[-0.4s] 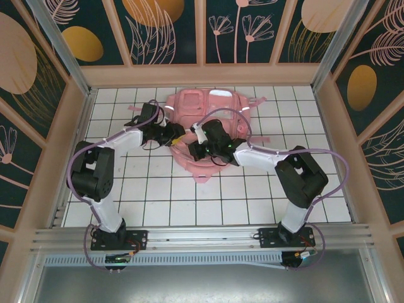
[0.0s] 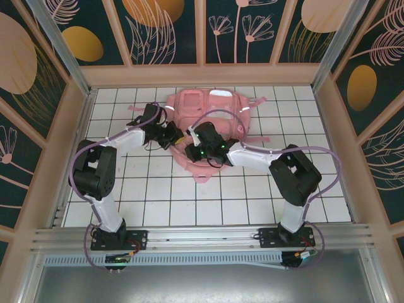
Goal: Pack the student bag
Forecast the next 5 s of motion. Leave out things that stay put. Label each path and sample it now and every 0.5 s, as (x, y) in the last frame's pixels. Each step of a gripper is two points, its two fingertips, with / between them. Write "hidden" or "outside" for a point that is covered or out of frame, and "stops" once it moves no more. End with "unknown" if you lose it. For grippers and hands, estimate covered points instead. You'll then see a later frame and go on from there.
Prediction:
pink backpack: (208, 131) (206, 130) (205, 130) (204, 128) (193, 133) stops
robot's left gripper: (183, 138)/(183, 138) (183, 137)/(183, 137) (181, 137)/(181, 137) (170, 129)/(173, 128) (157, 149)/(163, 143) (157, 137)/(162, 130) (162, 142)/(167, 135) (159, 146)/(165, 137) (164, 146)/(168, 140) (166, 145)/(166, 145) (170, 144)/(170, 144)
robot's right gripper: (188, 151)/(190, 150) (183, 148)/(189, 147) (199, 149)/(199, 149) (213, 151)/(213, 151) (179, 154)/(179, 154) (173, 158)/(173, 158) (172, 159)/(172, 159) (172, 160)/(172, 160) (172, 160)/(172, 160) (192, 157)/(192, 157) (198, 153)/(200, 152)

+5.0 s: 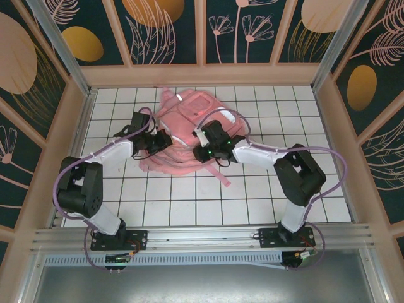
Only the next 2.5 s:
robot's left gripper: (170, 144)/(170, 144) (135, 122)/(155, 116) (108, 148)/(131, 145) (111, 140)/(133, 138) (110, 137)/(133, 135) (110, 137)/(133, 135)
robot's right gripper: (198, 153)/(200, 152) (234, 123)/(256, 119) (273, 143)/(296, 146) (274, 139)/(295, 143) stops

